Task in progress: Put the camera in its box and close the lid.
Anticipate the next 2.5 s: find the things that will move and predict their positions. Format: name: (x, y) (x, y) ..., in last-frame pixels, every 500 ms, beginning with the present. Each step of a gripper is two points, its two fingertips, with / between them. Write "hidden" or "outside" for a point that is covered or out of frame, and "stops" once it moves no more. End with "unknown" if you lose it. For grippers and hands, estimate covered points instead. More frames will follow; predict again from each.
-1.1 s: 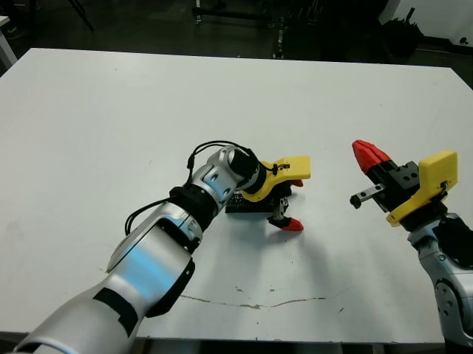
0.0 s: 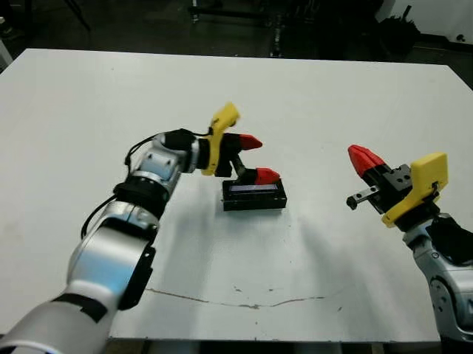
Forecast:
left gripper: (262, 145)/(280, 176) (259, 145)/(278, 173) (236, 116)/(271, 129) (247, 163)/(265, 172) (253, 181)/(259, 185) (238, 169)/(240, 172)

